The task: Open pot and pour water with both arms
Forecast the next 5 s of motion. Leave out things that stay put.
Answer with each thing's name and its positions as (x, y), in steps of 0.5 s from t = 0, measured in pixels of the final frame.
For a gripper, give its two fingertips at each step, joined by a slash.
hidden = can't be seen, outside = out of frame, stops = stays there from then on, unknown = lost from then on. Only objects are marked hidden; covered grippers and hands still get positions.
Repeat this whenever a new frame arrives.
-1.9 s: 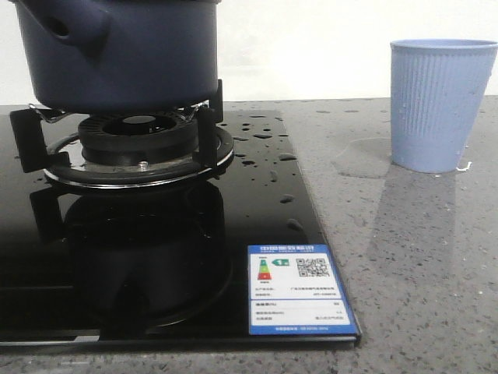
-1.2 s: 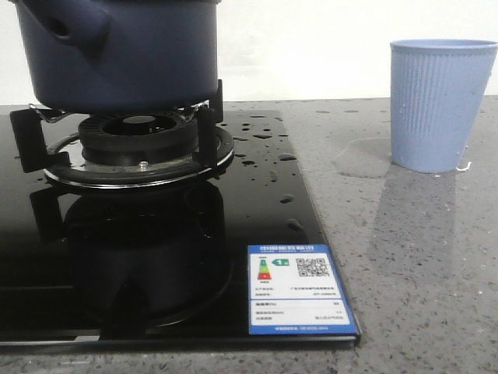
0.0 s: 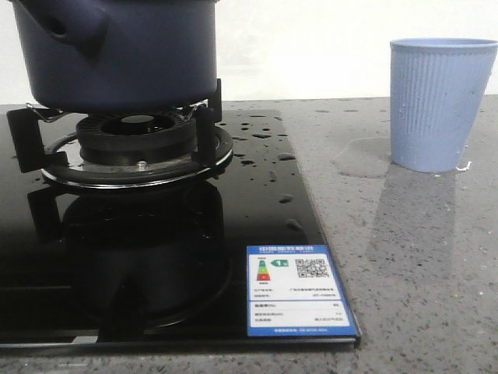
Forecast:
right gripper: outside outside outside outside outside outside outside (453, 25)/(496, 23) (455, 39)/(496, 35) (460, 63)/(496, 55) (462, 57)/(496, 51)

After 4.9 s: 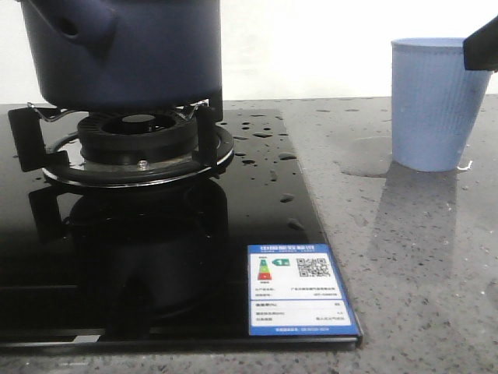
light blue ribbed cup: (438, 101) (438, 101) (437, 100) (435, 98) (433, 97) (432, 97) (430, 96) (428, 96) (413, 24) hidden hidden
right gripper: (465, 56)/(496, 51) (450, 60)/(496, 55) (426, 68)/(486, 62) (407, 88)/(472, 79) (398, 86)/(464, 78) (391, 82)/(460, 76) (388, 85)/(454, 78) (388, 93)/(448, 84) (376, 16)/(435, 11) outside outside

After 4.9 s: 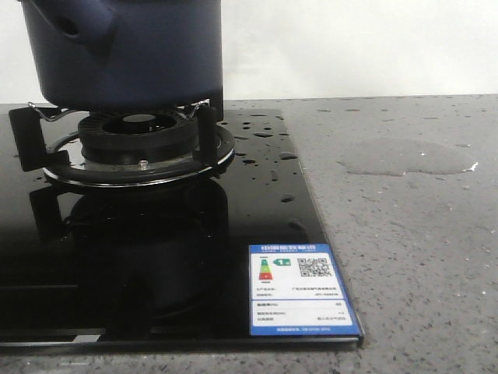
light blue ribbed cup: hidden hidden hidden hidden hidden hidden hidden (427, 35) (469, 106) (465, 111) (465, 111)

